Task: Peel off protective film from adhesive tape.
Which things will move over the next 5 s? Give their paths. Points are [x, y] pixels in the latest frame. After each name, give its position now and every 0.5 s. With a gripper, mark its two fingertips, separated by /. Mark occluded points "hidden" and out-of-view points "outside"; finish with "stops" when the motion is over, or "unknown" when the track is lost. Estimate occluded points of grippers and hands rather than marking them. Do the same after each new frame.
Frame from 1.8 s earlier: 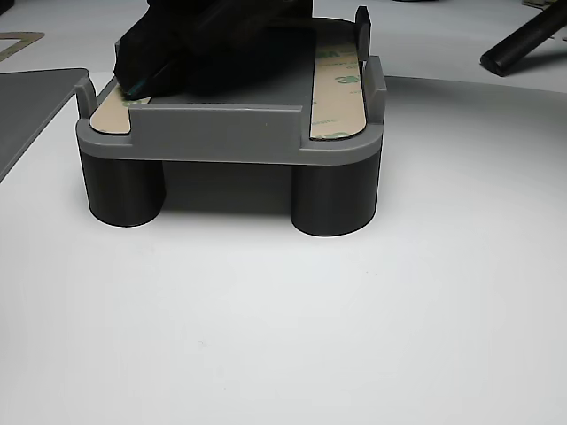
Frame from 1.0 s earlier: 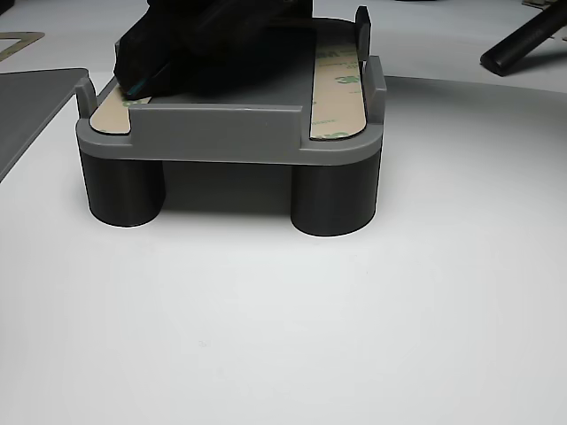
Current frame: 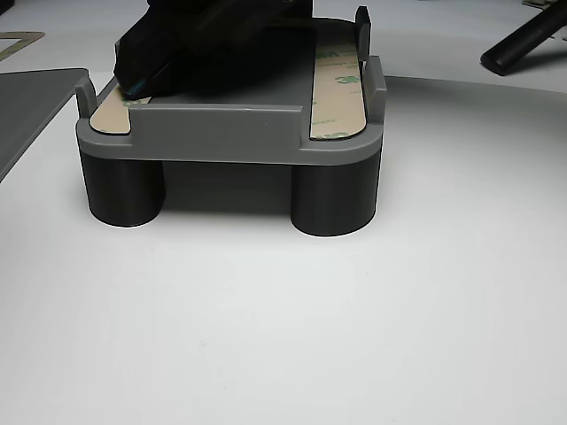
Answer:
left gripper: outside outside outside outside outside [38, 128]/[45, 123] [62, 130]/[69, 125] [82, 134]/[89, 128] [86, 142]/[93, 137] [89, 151]/[96, 146] [92, 157]/[99, 153]

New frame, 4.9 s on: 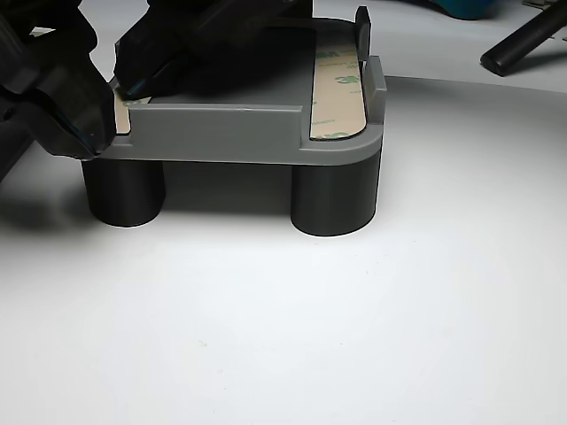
left gripper: [92, 158]/[99, 153] [93, 156]/[100, 152] [94, 155]/[101, 150] [95, 155]/[102, 151] [96, 156]/[103, 152] [96, 158]/[103, 153] [98, 156]/[105, 151] [100, 151]/[108, 147] [102, 148]/[109, 143] stops

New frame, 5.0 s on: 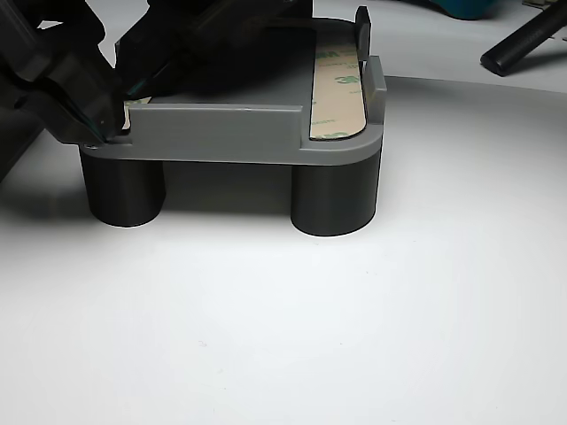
left gripper: [103, 143]/[110, 139] [104, 144]/[111, 139] [105, 144]/[112, 140] [106, 144]/[113, 139] [105, 140]/[112, 135] [102, 138]/[109, 134] [94, 142]/[101, 137] [91, 142]/[98, 137] [91, 139]/[98, 134] [94, 134]/[101, 130] [98, 129]/[105, 124]

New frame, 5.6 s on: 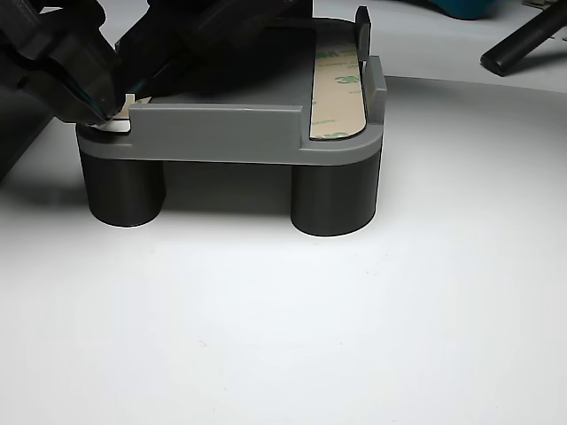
left gripper: [103, 122]/[110, 118] [96, 129]/[104, 125] [90, 137]/[97, 132] [86, 141]/[93, 137] [92, 135]/[99, 131] [94, 133]/[101, 129] [96, 131]/[103, 127] [98, 129]/[105, 125] [100, 128]/[107, 124] stops

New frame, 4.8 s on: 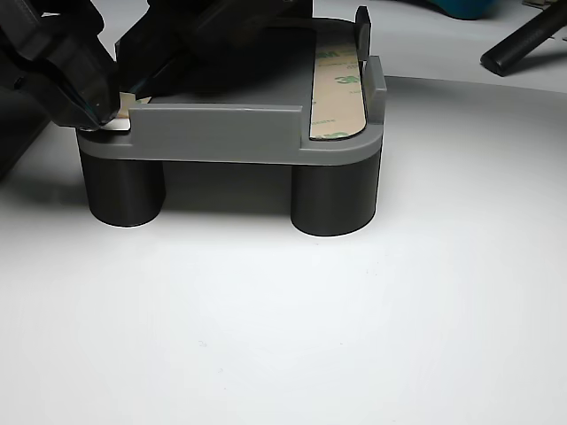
left gripper: [98, 127]/[105, 122] [102, 121]/[109, 116] [102, 121]/[109, 116] [100, 122]/[107, 118] [97, 126]/[104, 122] [92, 133]/[100, 129] [90, 137]/[97, 132] [96, 126]/[104, 122] [100, 123]/[107, 119] [104, 120]/[111, 116] [107, 119]/[114, 114]

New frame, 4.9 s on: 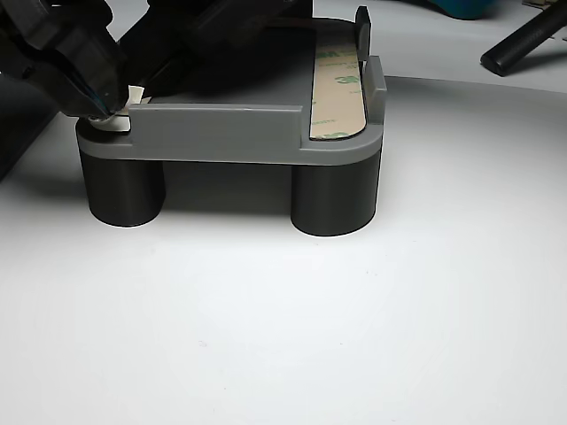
left gripper: [107, 118]/[114, 113] [105, 123]/[112, 118] [103, 127]/[110, 123] [105, 131]/[112, 127] [105, 135]/[112, 130] [100, 137]/[107, 132] [89, 135]/[96, 131] [52, 120]/[58, 115] [15, 104]/[20, 100] outside outside

